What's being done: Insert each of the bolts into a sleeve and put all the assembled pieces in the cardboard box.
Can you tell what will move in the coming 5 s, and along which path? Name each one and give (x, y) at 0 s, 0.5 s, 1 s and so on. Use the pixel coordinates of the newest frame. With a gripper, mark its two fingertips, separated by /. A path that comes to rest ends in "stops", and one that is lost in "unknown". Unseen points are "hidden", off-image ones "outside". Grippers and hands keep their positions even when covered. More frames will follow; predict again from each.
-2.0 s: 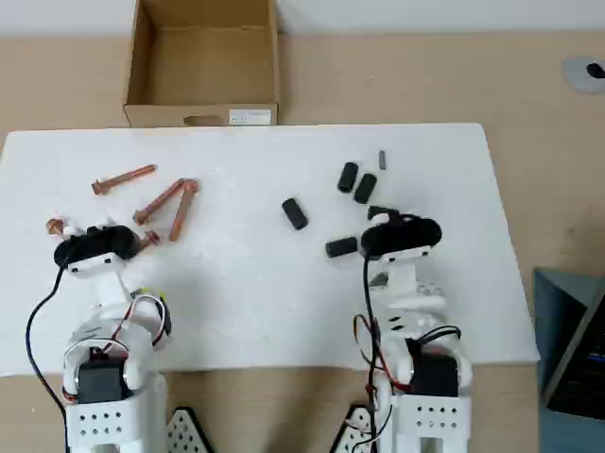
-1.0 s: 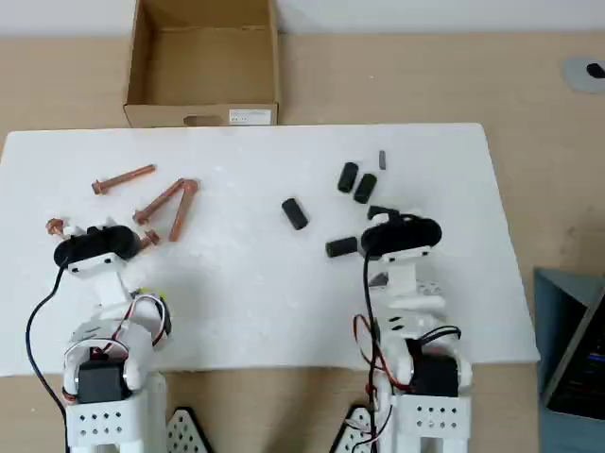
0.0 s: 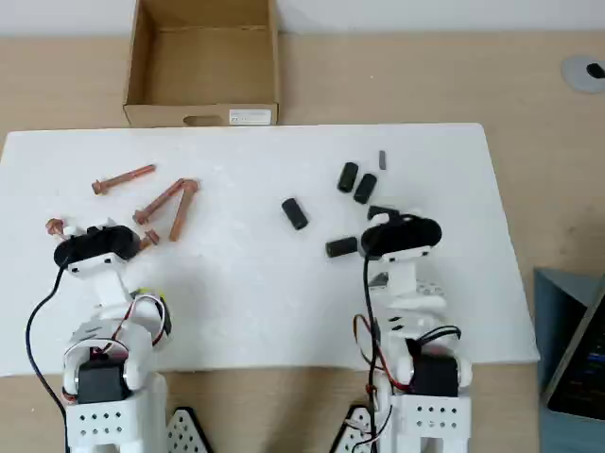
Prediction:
left gripper: (132, 290)/(140, 290) (132, 290)/(140, 290) (132, 290)/(140, 290) (132, 290)/(140, 290) (130, 278)/(139, 277) (125, 258)/(138, 257) (120, 238)/(137, 237) (115, 228)/(137, 227) (111, 225)/(138, 224) stops
right gripper: (382, 272)/(389, 271) (382, 272)/(389, 271) (382, 272)/(389, 271) (382, 272)/(389, 271) (383, 257)/(393, 255) (385, 233)/(399, 228) (388, 209)/(404, 201) (389, 207)/(404, 193) (389, 221)/(400, 197) (383, 224)/(391, 201) (380, 223)/(387, 203)

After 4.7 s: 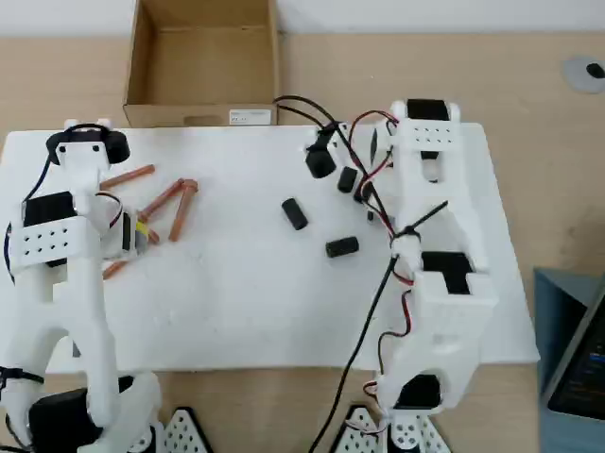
black cylindrical sleeve: (383, 214) (382, 213) (382, 213) hidden hidden hidden hidden hidden hidden (429, 232) hidden
copper bolt: (130, 255) (130, 255) (130, 255) (130, 255) (130, 255) (130, 255) (130, 255) (133, 256) (144, 259) (146, 260) hidden
left gripper: (110, 225)/(138, 224) (108, 224)/(137, 223) (107, 223)/(136, 222) (105, 220)/(133, 221) (106, 221)/(134, 225) (114, 227)/(142, 236) (123, 233)/(149, 245) (133, 235)/(157, 246) (144, 241)/(163, 250) (148, 241)/(160, 248) (139, 228)/(152, 232)
right gripper: (380, 225)/(388, 203) (380, 223)/(386, 204) (379, 221)/(385, 204) (389, 212)/(396, 197) (402, 212)/(411, 197) (411, 231)/(420, 217) (417, 246)/(427, 232) (415, 246)/(424, 232) (415, 246)/(424, 232) (421, 242)/(431, 228) (427, 244)/(439, 229)

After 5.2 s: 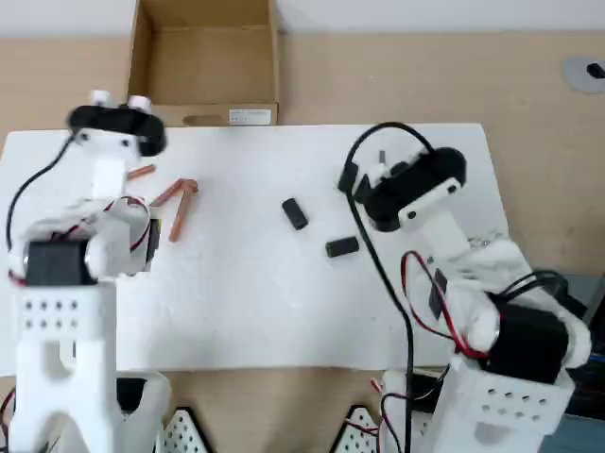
black cylindrical sleeve: hidden hidden (364, 241) (305, 277) (274, 300) (271, 299) (272, 300) (272, 301) (270, 301) hidden hidden
copper bolt: hidden hidden (147, 225) (185, 234) (211, 252) (218, 266) (227, 271) (232, 274) (234, 274) (248, 282) (262, 289)
left gripper: (132, 220)/(147, 222) (120, 218)/(134, 211) (131, 219)/(144, 207) (170, 227)/(182, 217) (197, 242)/(209, 233) (204, 253)/(215, 245) (212, 257)/(224, 248) (218, 259)/(229, 252) (219, 260)/(230, 252) (233, 266)/(243, 260) (246, 272)/(256, 267)
right gripper: (429, 247)/(442, 232) (400, 237)/(416, 226) (354, 245)/(374, 236) (294, 282)/(314, 269) (263, 307)/(283, 291) stops

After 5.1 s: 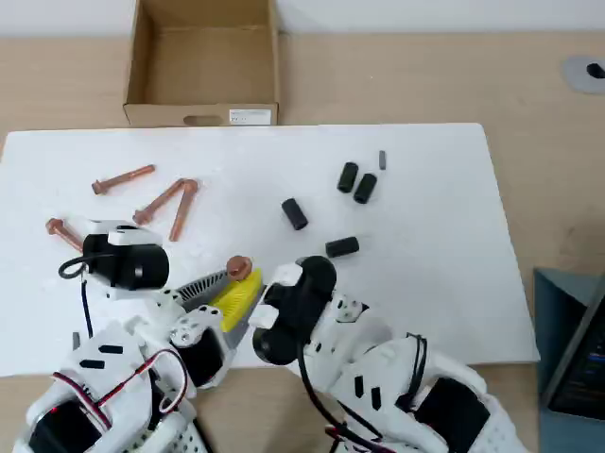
black cylindrical sleeve: hidden hidden hidden hidden hidden hidden (314, 105) (283, 63) hidden hidden hidden
copper bolt: (265, 291) (270, 298) (276, 306) (287, 305) (317, 273) (313, 191) (310, 110) hidden hidden hidden hidden
left gripper: (249, 274)/(259, 269) (242, 277)/(261, 277) (236, 281)/(264, 286) (217, 278)/(247, 285) (149, 247)/(156, 246) (143, 260)/(151, 259) (137, 272)/(147, 271) stops
right gripper: (264, 310)/(282, 293) (265, 311)/(283, 294) (266, 312)/(284, 295) (273, 307)/(291, 290) (304, 278)/(323, 265) (305, 201)/(323, 191) (306, 123)/(322, 116) (275, 67)/(291, 59) (255, 62)/(269, 54) (240, 77)/(254, 69) (239, 82)/(253, 75)

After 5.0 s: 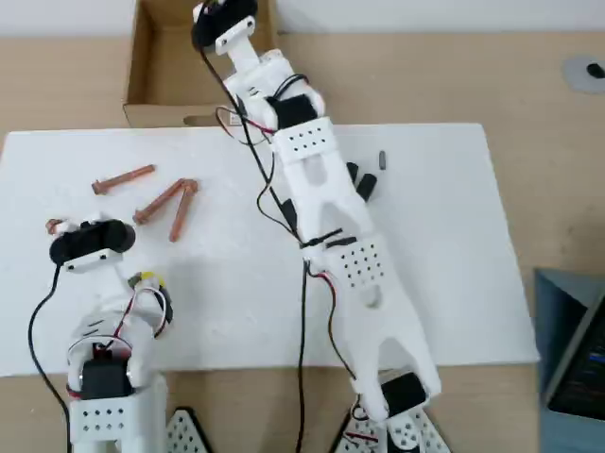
black cylindrical sleeve: (294, 213) (294, 213) (294, 213) (294, 213) (294, 213) (294, 213) (294, 214) (294, 218) (297, 192) hidden hidden
left gripper: (136, 275)/(146, 274) (136, 275)/(146, 274) (136, 271)/(145, 270) (136, 269)/(145, 268) (136, 269)/(145, 268) (136, 269)/(145, 268) (136, 269)/(145, 268) (136, 269)/(145, 268) (136, 269)/(145, 268) (121, 251)/(130, 250) (141, 221)/(156, 222)
right gripper: (239, 82)/(253, 75) (248, 94)/(268, 85) (254, 109)/(279, 99) (268, 140)/(292, 129) (278, 192)/(302, 180) (281, 214)/(304, 203) (283, 217)/(304, 207) (286, 219)/(301, 210) (289, 193)/(304, 184) (369, 183)/(386, 177) (391, 205)/(409, 199)

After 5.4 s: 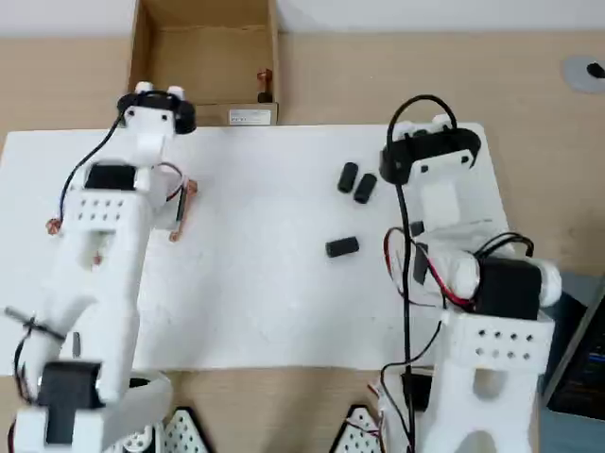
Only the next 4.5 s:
black cylindrical sleeve: (418, 223) (418, 223) (418, 223) (418, 223) (419, 223) (421, 223) hidden hidden (338, 239) (303, 261)
copper bolt: (183, 210) (183, 210) (183, 210) (181, 210) (179, 194) (171, 165) (161, 149) (172, 175) (185, 198) (204, 213)
left gripper: (158, 196)/(176, 200) (166, 194)/(189, 199) (173, 193)/(196, 199) (178, 195)/(194, 199) (176, 180)/(190, 183) (167, 147)/(182, 150) (155, 126)/(170, 127) (163, 159)/(179, 156) (174, 188)/(189, 182) (193, 206)/(207, 198)
right gripper: (409, 222)/(428, 217) (409, 222)/(428, 217) (409, 222)/(428, 217) (409, 222)/(428, 217) (410, 222)/(429, 217) (407, 218)/(427, 213) (397, 209)/(418, 203) (362, 226)/(383, 219) (328, 245)/(348, 235) (292, 270)/(313, 257)

